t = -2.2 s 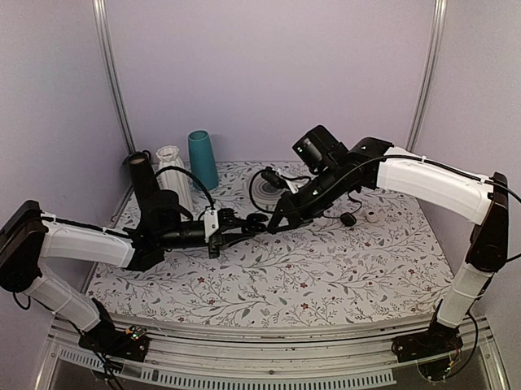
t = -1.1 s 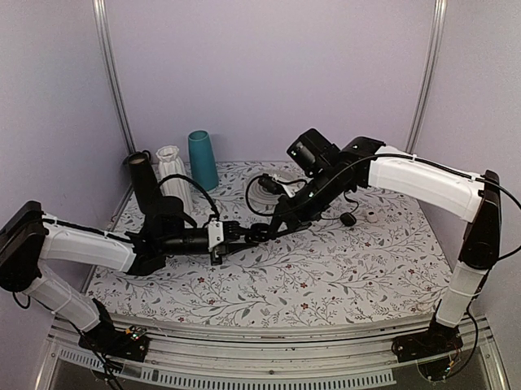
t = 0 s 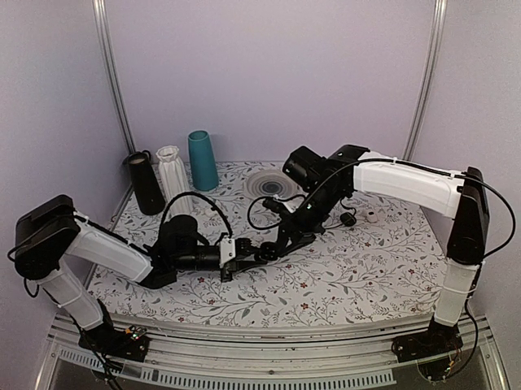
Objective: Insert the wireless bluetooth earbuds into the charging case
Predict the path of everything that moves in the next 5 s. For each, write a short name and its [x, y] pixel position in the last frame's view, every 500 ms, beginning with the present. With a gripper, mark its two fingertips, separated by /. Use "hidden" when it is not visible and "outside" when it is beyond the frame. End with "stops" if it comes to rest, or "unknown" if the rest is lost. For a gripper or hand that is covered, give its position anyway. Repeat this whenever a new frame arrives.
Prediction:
black earbud charging case: [269, 251] [273, 257] [277, 261] [280, 259] [284, 257] [285, 255] [286, 253] stops
robot's left gripper: [266, 254]/[267, 263] [270, 261]/[271, 269] [275, 264]/[276, 272] [279, 263]/[280, 271] [283, 261]/[284, 268] [284, 260]/[285, 266] [284, 257]/[286, 264] stops
robot's right gripper: [278, 253]/[281, 253] [282, 259]/[285, 259] [286, 260]/[290, 260] [287, 258]/[292, 258] [288, 256]/[295, 256] [288, 254]/[295, 254] [288, 252]/[295, 252] [288, 250]/[297, 250] [289, 250]/[298, 249] [288, 250]/[299, 250] [285, 240]/[296, 240]

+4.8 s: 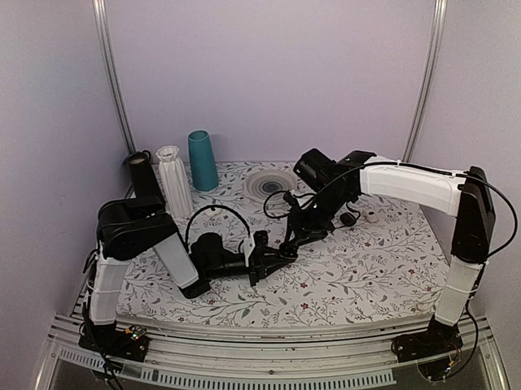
black earbud charging case: [288, 251] [288, 251] [286, 244] [285, 239] [286, 236] [287, 235] [288, 233] [288, 232] stops
robot's left gripper: [286, 255]/[288, 262] [286, 256]/[288, 262] [282, 253]/[284, 259] [284, 241]/[286, 247] [284, 240]/[286, 247] [284, 240]/[286, 246] [286, 237]/[288, 244] [286, 237]/[288, 244] [285, 238]/[287, 245] [285, 235]/[286, 242] [283, 235]/[284, 241]
robot's right gripper: [286, 245]/[297, 245] [289, 238]/[300, 238] [286, 219]/[297, 220] [290, 222]/[300, 222] [288, 225]/[299, 226] [289, 229]/[300, 229] [288, 229]/[298, 229] [290, 229]/[298, 229] [291, 229]/[296, 229] [292, 224]/[297, 224] [292, 222]/[296, 221]

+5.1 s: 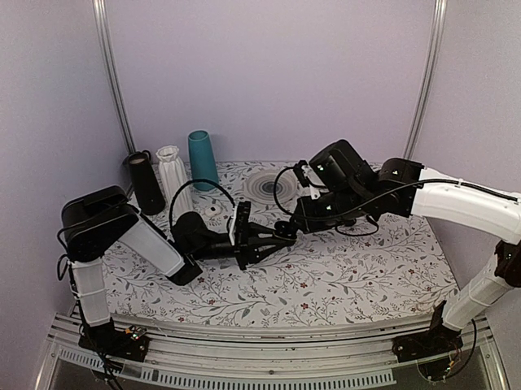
black earbud charging case: [286, 230] [284, 231] [284, 225] [284, 222] [286, 223] [282, 221] [280, 218] [280, 220] stops
robot's left gripper: [283, 236]/[284, 242] [281, 236]/[281, 243] [280, 229]/[281, 236] [282, 228]/[283, 235] [284, 229]/[285, 236] [281, 229]/[281, 235] [278, 224]/[278, 231] [278, 226]/[278, 233] stops
robot's right gripper: [292, 222]/[296, 221] [291, 223]/[298, 222] [287, 219]/[298, 219] [287, 219]/[298, 220] [291, 221]/[297, 222] [289, 221]/[294, 221] [287, 217]/[293, 216] [283, 217]/[297, 217] [296, 205]/[307, 208] [291, 216]/[301, 217] [291, 225]/[301, 224]

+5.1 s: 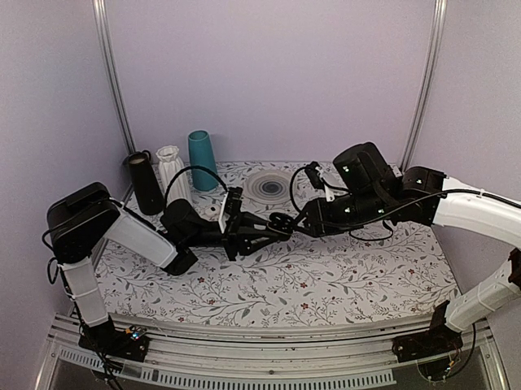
black earbud charging case: [281, 223] [282, 215] [288, 218] [295, 220] [299, 220] [300, 222] [300, 225] [296, 227] [293, 227] [290, 226] [287, 222]
robot's left gripper: [278, 229]/[277, 236] [281, 221]/[282, 228] [286, 223]/[288, 230] [292, 226]/[294, 233] [295, 226]/[297, 234] [297, 227]/[299, 235] [297, 231]/[299, 239] [292, 231]/[293, 238] [290, 230]/[290, 237] [287, 229]/[287, 236] [285, 225]/[284, 232]
robot's right gripper: [293, 226]/[304, 225] [298, 219]/[308, 222] [296, 213]/[305, 217] [300, 222]/[309, 226] [302, 219]/[311, 223] [304, 219]/[311, 222] [306, 222]/[308, 222] [302, 223]/[304, 224] [300, 223]/[301, 223] [297, 226]/[299, 226] [304, 229]/[310, 229]

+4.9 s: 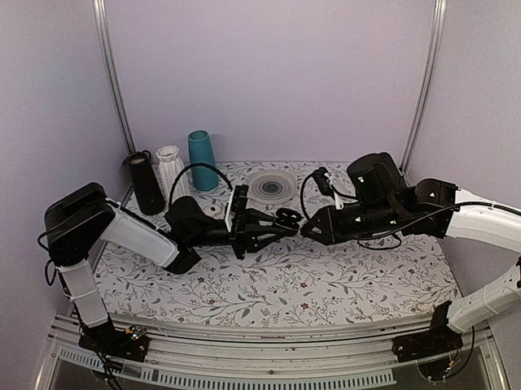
black earbud charging case: [287, 220] [287, 227] [283, 228] [275, 225] [271, 222] [274, 218] [274, 214] [274, 212] [274, 211] stops
robot's left gripper: [285, 225]/[285, 232] [284, 230]/[283, 238] [283, 237]/[281, 245] [273, 229]/[273, 235] [272, 223]/[271, 226] [274, 219]/[274, 221] [273, 215]/[273, 217] [272, 213]/[272, 215] [273, 212]/[273, 213] [274, 212]/[273, 213] [261, 206]/[268, 215]
robot's right gripper: [302, 232]/[305, 231] [323, 207]/[332, 208] [293, 229]/[297, 226] [282, 222]/[288, 216] [277, 220]/[283, 215] [280, 208]/[283, 208] [280, 207]/[282, 208] [279, 211]/[280, 212] stops

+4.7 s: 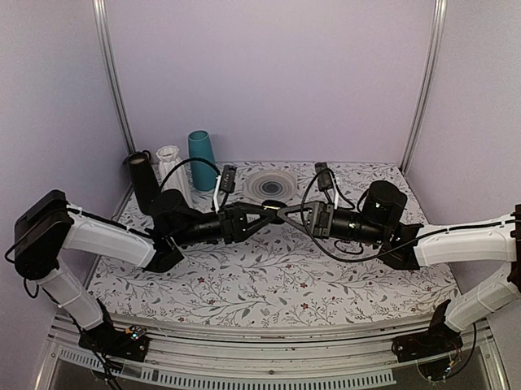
black earbud charging case: [275, 212] [278, 208] [290, 202] [288, 202] [285, 211] [284, 216] [286, 221] [288, 225] stops
robot's left gripper: [272, 210]/[273, 214] [251, 205]/[263, 215] [207, 204]/[229, 205] [200, 207]/[222, 210] [197, 205]/[218, 207] [194, 205]/[214, 207] [194, 206]/[215, 208] [195, 207]/[216, 209] [196, 208]/[216, 210] [196, 210]/[217, 212] [199, 214]/[221, 217]
robot's right gripper: [278, 214]/[279, 215] [285, 208]/[287, 209] [296, 202]/[299, 204] [291, 201]/[295, 203] [288, 211]/[291, 213] [288, 218]/[292, 220] [289, 220]/[293, 223] [290, 223]/[294, 226] [291, 225]/[297, 228] [289, 216]/[300, 221] [296, 197]/[318, 204]

